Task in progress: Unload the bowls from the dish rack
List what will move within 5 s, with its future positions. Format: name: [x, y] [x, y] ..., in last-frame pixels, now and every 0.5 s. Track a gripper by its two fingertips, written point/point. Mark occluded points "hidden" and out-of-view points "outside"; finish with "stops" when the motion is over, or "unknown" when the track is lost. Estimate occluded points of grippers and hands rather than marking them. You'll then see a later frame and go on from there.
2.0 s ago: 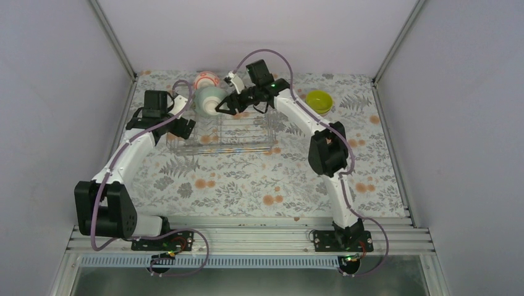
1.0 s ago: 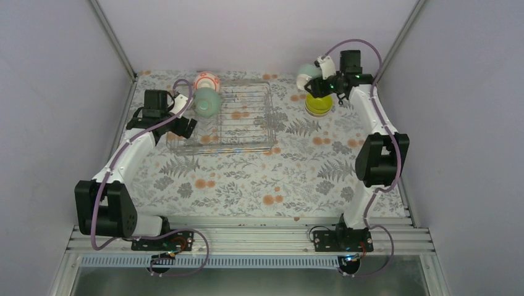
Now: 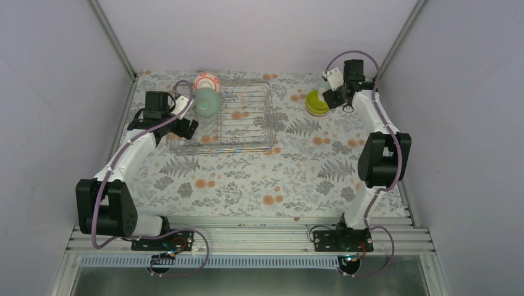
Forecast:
pale green bowl: [327, 89] [322, 95] [319, 97] stops
robot's left gripper: [176, 112]/[197, 124] [176, 112]/[197, 125] [176, 114]/[197, 127] [177, 114]/[198, 127] [172, 111]/[193, 124] [161, 100]/[184, 112] [142, 104]/[167, 112] [149, 100]/[173, 106] [158, 101]/[178, 105] [166, 103]/[174, 105] [168, 105]/[168, 105]
robot's right gripper: [327, 99]/[340, 92] [320, 102]/[333, 94] [317, 106]/[332, 96] [317, 106]/[336, 94] [298, 87]/[316, 73] [242, 97]/[254, 86] [261, 97]/[280, 85] [271, 91]/[284, 84] [277, 95]/[288, 91] [272, 97]/[283, 92] [267, 98]/[281, 93]

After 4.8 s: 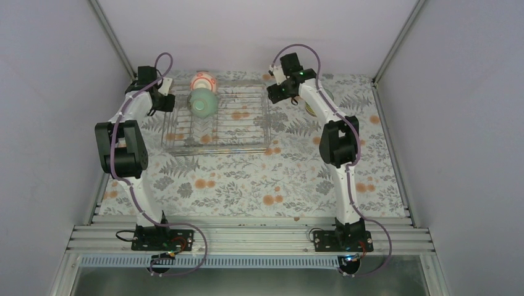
pale green bowl: [203, 102] [203, 113] [209, 117] [214, 120] [215, 121] [215, 121] [216, 121] [217, 120] [230, 111] [256, 92] [298, 84]
orange and white bowl: [204, 84] [207, 94] [214, 99] [220, 103] [222, 104] stops
wire dish rack: [217, 119] [214, 130] [219, 136] [223, 140] stops
robot's left gripper: [169, 104]/[170, 105] [170, 110]/[170, 110] [173, 113]/[173, 113] [183, 115]/[183, 115] stops
robot's right gripper: [269, 98]/[283, 92] [263, 91]/[281, 84] [245, 99]/[260, 91] [222, 124]/[234, 116] [221, 126]/[235, 118] [214, 131]/[229, 123] [211, 126]/[228, 121] [213, 125]/[226, 120] [217, 125]/[228, 118] [254, 98]/[268, 91] [296, 87]/[313, 79]

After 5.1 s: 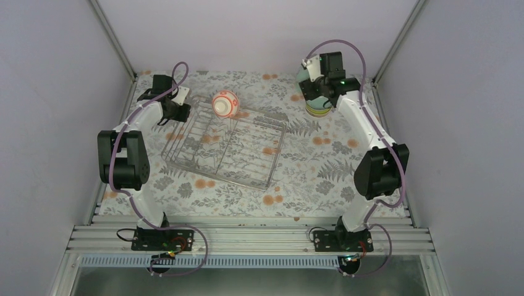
pale green bowl: [309, 83] [322, 87] [322, 92] [322, 95] [320, 96] hidden hidden hidden hidden hidden hidden
robot's right gripper: [302, 87]/[319, 79] [317, 90]/[334, 83] [317, 97]/[334, 90] [316, 95]/[332, 88] [314, 99]/[330, 90] [313, 102]/[329, 93] [313, 103]/[329, 93] [314, 101]/[329, 91] [316, 98]/[331, 88] [316, 101]/[331, 90] [316, 103]/[331, 92]

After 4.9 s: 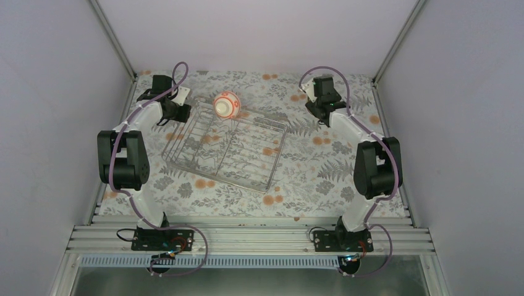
robot's right gripper: [316, 103]/[331, 92] [315, 104]/[329, 92] [313, 103]/[333, 87] [320, 75]/[345, 62] [329, 90]/[342, 84] [323, 98]/[332, 94] [323, 98]/[329, 96] [322, 98]/[329, 94] [325, 97]/[329, 94] [324, 98]/[326, 97] [324, 98]/[325, 97]

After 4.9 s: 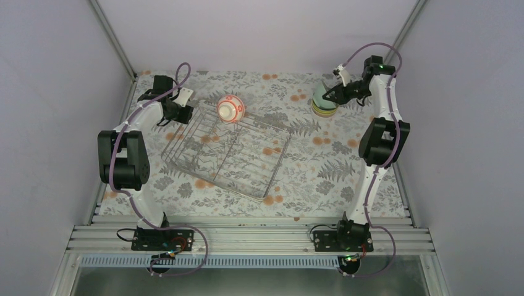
robot's right gripper: [324, 98]/[325, 97] [324, 97]/[325, 97] [326, 91]/[326, 91] [319, 95]/[320, 95] [325, 99]/[325, 98] [318, 104]/[318, 103] [322, 101]/[322, 100] [320, 104]/[320, 103] [316, 98]/[330, 87] [274, 86]/[288, 72] [249, 102]/[258, 95]

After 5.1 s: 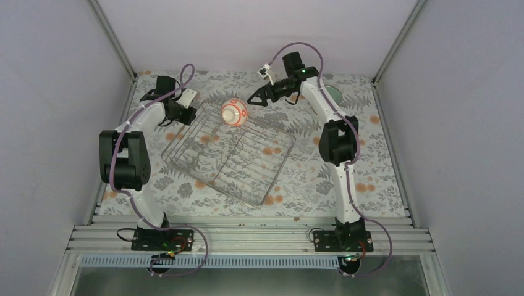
orange and white bowl: [234, 112] [235, 112] [236, 113] [235, 113] [234, 113] [233, 114] [267, 91] [299, 70] hidden hidden [327, 96]
robot's right gripper: [248, 102]/[256, 97] [243, 109]/[249, 107] [242, 109]/[245, 108] [242, 110]/[243, 111] [240, 110]/[240, 111] [237, 112]/[237, 112] [254, 91]/[253, 91] [298, 81]/[298, 80] [319, 90]/[320, 89] [326, 91]/[327, 91] [317, 102]/[318, 102]

